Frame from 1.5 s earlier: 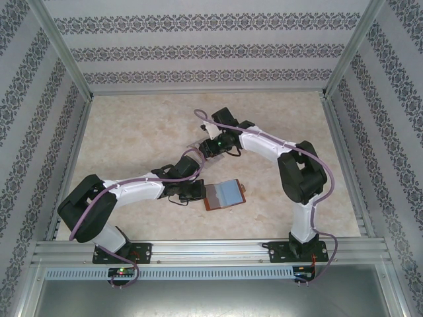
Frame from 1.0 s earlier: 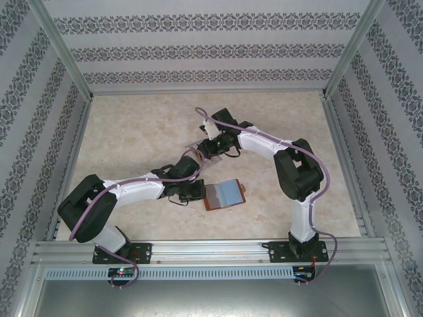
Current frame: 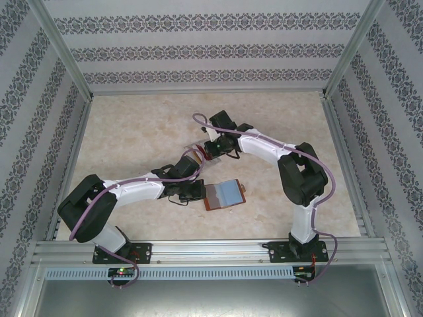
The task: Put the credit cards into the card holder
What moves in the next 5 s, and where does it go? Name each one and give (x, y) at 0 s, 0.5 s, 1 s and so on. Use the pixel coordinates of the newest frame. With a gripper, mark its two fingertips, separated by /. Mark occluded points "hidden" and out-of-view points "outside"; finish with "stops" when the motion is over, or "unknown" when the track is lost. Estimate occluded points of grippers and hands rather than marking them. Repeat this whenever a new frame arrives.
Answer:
black credit card: hidden hidden hidden hidden (211, 149) (211, 149) (211, 149) (211, 149) (210, 148) (216, 143) (225, 193)
robot's right gripper: (208, 152)/(209, 152) (207, 153)/(214, 150) (206, 154)/(216, 150) (209, 151)/(219, 146) (212, 149)/(222, 143) (211, 148)/(220, 142) (212, 148)/(219, 143) (212, 144)/(217, 141) (212, 143)/(213, 143) (221, 144)/(221, 144) (228, 188)/(229, 188)

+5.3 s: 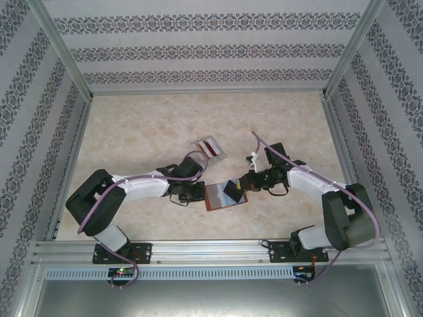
black credit card: (233, 191) (232, 193) (230, 192) (228, 192) (226, 193) (225, 192) (226, 189) (226, 190) (224, 191) stops
robot's right gripper: (237, 187)/(238, 187) (236, 189)/(237, 189) (234, 187)/(235, 188) (235, 186)/(235, 186) (234, 188)/(236, 189) (231, 191)/(231, 191) (232, 187)/(232, 187) (231, 188)/(234, 189) (229, 190)/(231, 191) (230, 191)/(232, 191) (222, 193)/(227, 193)

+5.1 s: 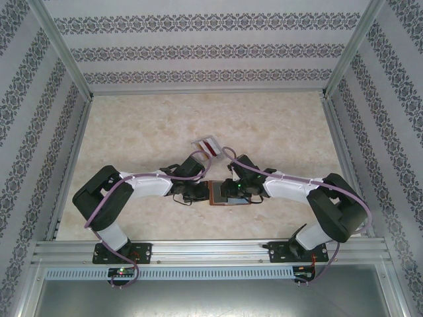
robot's left gripper: (208, 199)/(208, 199) (209, 199)/(209, 198) (208, 198)/(209, 198) (208, 198)/(209, 198) (208, 199)/(209, 199) (208, 199)/(209, 199) (208, 199)/(209, 199) (209, 199)/(209, 199) (209, 198)/(211, 198) (204, 198)/(208, 197) (194, 186)/(205, 185)
robot's right gripper: (222, 193)/(227, 193) (221, 194)/(228, 194) (231, 192)/(243, 193) (236, 196)/(246, 198) (231, 197)/(243, 198) (227, 194)/(236, 196) (225, 194)/(231, 195) (223, 192)/(230, 193) (219, 189)/(226, 191) (209, 184)/(217, 186) (234, 174)/(245, 176)

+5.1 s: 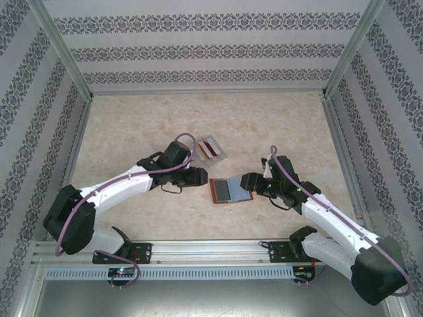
robot's left gripper: (194, 181)/(206, 180) (176, 172)/(188, 168) (161, 177)/(174, 174) (161, 175)/(176, 173) (160, 171)/(177, 170) stops
robot's right gripper: (241, 182)/(253, 185) (233, 186)/(243, 190) (202, 179)/(210, 181) (233, 168)/(246, 171) (226, 195)/(239, 195) (211, 201)/(223, 200) (209, 181)/(221, 180) (210, 144)/(231, 139) (222, 130)/(243, 128) (210, 138)/(226, 134) (212, 148)/(226, 143)

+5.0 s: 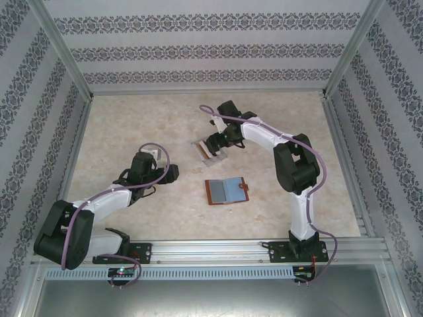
black credit card: hidden hidden hidden hidden (218, 145) (217, 142) (229, 159) (235, 191) (232, 190) (230, 190) (227, 190)
clear plastic card tray: (209, 151) (211, 150) (213, 149) (214, 149) (216, 148) stops
robot's left gripper: (157, 170)/(175, 169) (157, 170)/(175, 169) (157, 170)/(175, 169) (157, 170)/(175, 169) (157, 171)/(176, 170) (158, 172)/(176, 171) (171, 174)/(186, 175) (198, 180)/(207, 185) (199, 186)/(203, 188) stops
robot's right gripper: (212, 148)/(226, 143) (213, 143)/(226, 136) (218, 142)/(228, 134) (219, 141)/(228, 134) (220, 139)/(224, 136) (220, 138)/(220, 138) (230, 156)/(231, 156) (236, 186)/(236, 186) (235, 185)/(235, 185) (233, 186)/(233, 186) (229, 185)/(230, 186)

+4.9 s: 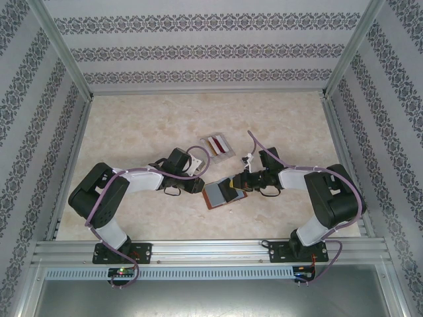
brown card holder with clear sleeves: (224, 192) (223, 192) (220, 192) (221, 193) (221, 193) (220, 192) (220, 192) (217, 192) (214, 192) (212, 191) (210, 192)
black credit card: (228, 190) (224, 190) (219, 191) (219, 192) (219, 191) (216, 190) (214, 191) (209, 192) (206, 192) (203, 192) (202, 192)
robot's left gripper: (199, 185)/(203, 187) (199, 185)/(203, 187) (201, 185)/(201, 185) (201, 185)/(201, 185) (200, 185)/(201, 185) (200, 187)/(201, 187) (201, 184)/(201, 184) (200, 183)/(200, 183) (196, 182)/(196, 182) (193, 182)/(193, 182) (191, 181)/(192, 181)
robot's right gripper: (230, 185)/(231, 186) (226, 186)/(227, 186) (221, 188)/(221, 188) (218, 188)/(221, 189) (221, 189)/(222, 190) (216, 187)/(218, 187) (219, 188)/(225, 188) (217, 193)/(217, 193) (218, 192)/(221, 191) (209, 190)/(216, 189) (207, 190)/(214, 188)

